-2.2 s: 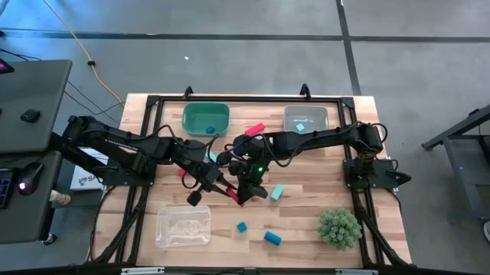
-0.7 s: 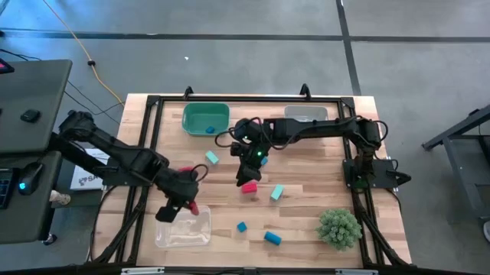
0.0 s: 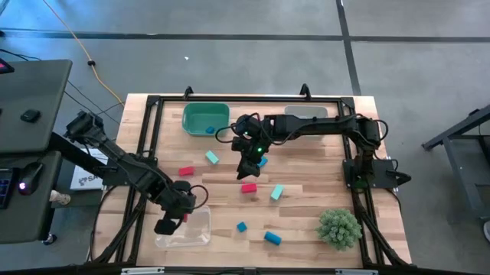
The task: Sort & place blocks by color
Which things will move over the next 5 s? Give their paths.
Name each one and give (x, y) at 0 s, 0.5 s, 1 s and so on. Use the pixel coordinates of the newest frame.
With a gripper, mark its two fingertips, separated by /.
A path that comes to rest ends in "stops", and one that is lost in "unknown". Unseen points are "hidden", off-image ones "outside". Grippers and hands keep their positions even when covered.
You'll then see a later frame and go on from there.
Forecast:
thin red block: (185, 215) hidden hidden (194, 225) stops
robot's left gripper: (183, 218)/(183, 218) (182, 221)/(182, 221) (180, 223)/(179, 225) (180, 222)/(178, 227) (196, 217)/(195, 221) (213, 175)/(213, 180) (213, 139)/(213, 144) (211, 129)/(212, 133) (209, 124)/(210, 128) stops
robot's right gripper: (238, 179)/(238, 172) (238, 174)/(239, 167) (240, 169)/(241, 162) (253, 162)/(254, 153) (256, 152)/(252, 142) (252, 145)/(250, 135) (253, 147)/(251, 138) (255, 151)/(253, 142) (254, 149)/(254, 145) (253, 143)/(254, 138) (252, 122)/(253, 117)

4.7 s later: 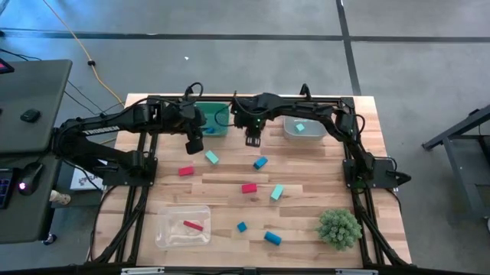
robot's right gripper: (251, 134)/(251, 129) (257, 116)/(259, 111) (269, 111)/(271, 106) (276, 100)/(278, 96) (277, 98)/(281, 94) (283, 105)/(286, 100) (305, 111)/(309, 107) (308, 120)/(311, 117) (307, 123)/(311, 120) (308, 123)/(313, 121) (306, 128)/(312, 125)

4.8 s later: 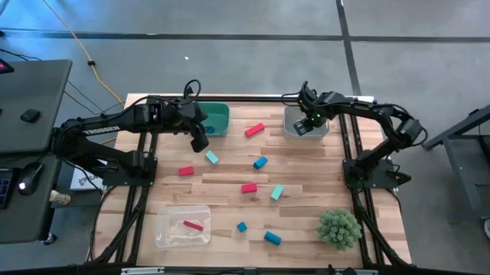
robot's left gripper: (209, 120)/(212, 127) (211, 118)/(214, 126) (226, 115)/(229, 125) (245, 122)/(249, 130) (254, 142)/(259, 149) (260, 149)/(265, 155) (259, 156)/(264, 162) (257, 161)/(262, 168) (255, 160)/(260, 166) (258, 162)/(259, 163) (260, 165)/(260, 165)
robot's right gripper: (307, 128)/(311, 125) (305, 129)/(312, 125) (304, 122)/(311, 120) (308, 114)/(315, 112) stops

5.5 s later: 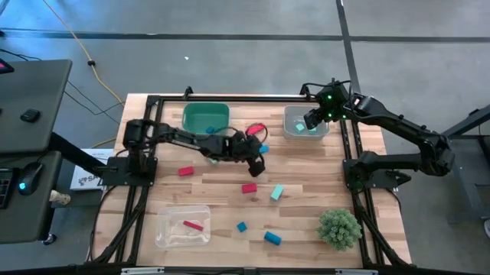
blue rectangular block: (262, 150) (237, 126) (216, 108) (211, 115) (208, 119) (207, 122) (206, 123) (206, 123) hidden hidden (204, 126)
robot's left gripper: (259, 152)/(259, 152) (236, 118)/(236, 119) (211, 112)/(211, 112) (207, 117)/(207, 117) (204, 120)/(204, 120) (205, 121)/(205, 122) (204, 121)/(206, 123) (205, 122)/(208, 126) (208, 117)/(212, 122) (213, 115)/(216, 120) (206, 119)/(209, 123)
robot's right gripper: (306, 116)/(312, 112) (306, 116)/(312, 113) (306, 116)/(312, 113) (306, 115)/(312, 112) (306, 115)/(313, 112) (306, 114)/(313, 112) (303, 113)/(310, 112) (291, 121)/(298, 118) (280, 129)/(285, 126) (272, 138)/(274, 131) (260, 138)/(261, 126)

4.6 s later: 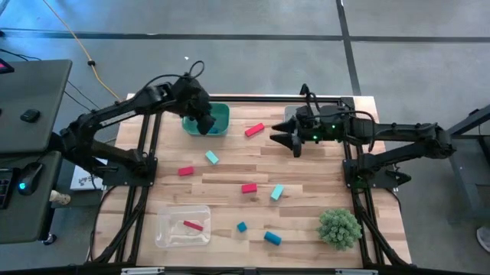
red rectangular block: (249, 188) (249, 188) (249, 188) (249, 188) (249, 188) (249, 188) (249, 188) (244, 185) (231, 173) (218, 162) (213, 154)
robot's left gripper: (212, 115)/(215, 120) (205, 121)/(208, 125) (199, 131)/(203, 135) (199, 136)/(203, 140) (199, 136)/(203, 140) (199, 136)/(202, 140) (199, 136)/(202, 140) (199, 137)/(203, 139) (199, 143)/(203, 144) (201, 145)/(205, 147) (205, 146)/(208, 148)
robot's right gripper: (269, 136)/(271, 128) (257, 143)/(258, 131) (253, 171)/(253, 160) (254, 190)/(254, 179) (255, 193)/(253, 181) (253, 194)/(252, 183) (252, 192)/(252, 186) (249, 189)/(248, 184) (234, 176)/(233, 170) (222, 166)/(221, 160) (216, 157)/(216, 151)

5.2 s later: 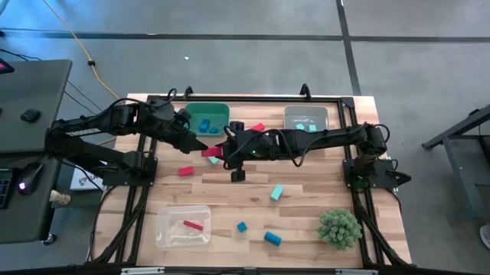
red rectangular block: (212, 152) (209, 144) (209, 142) (207, 149) (203, 160) (198, 177) (193, 198) (188, 218) hidden hidden hidden
robot's left gripper: (205, 146)/(208, 148) (207, 145)/(210, 147) (208, 143)/(209, 144) (208, 146)/(208, 147) (204, 157)/(205, 159) (195, 181)/(196, 183) (188, 214)/(188, 215) (179, 231)/(180, 233) (175, 235)/(176, 237) (176, 235)/(177, 237) (173, 234)/(176, 241)
robot's right gripper: (216, 154)/(216, 147) (212, 148)/(213, 141) (212, 147)/(213, 140) (212, 147)/(214, 135) (218, 152)/(220, 138) (229, 142)/(233, 128) (234, 143)/(238, 129) (236, 148)/(239, 134) (238, 149)/(241, 136) (242, 151)/(244, 137) (246, 161)/(249, 148)

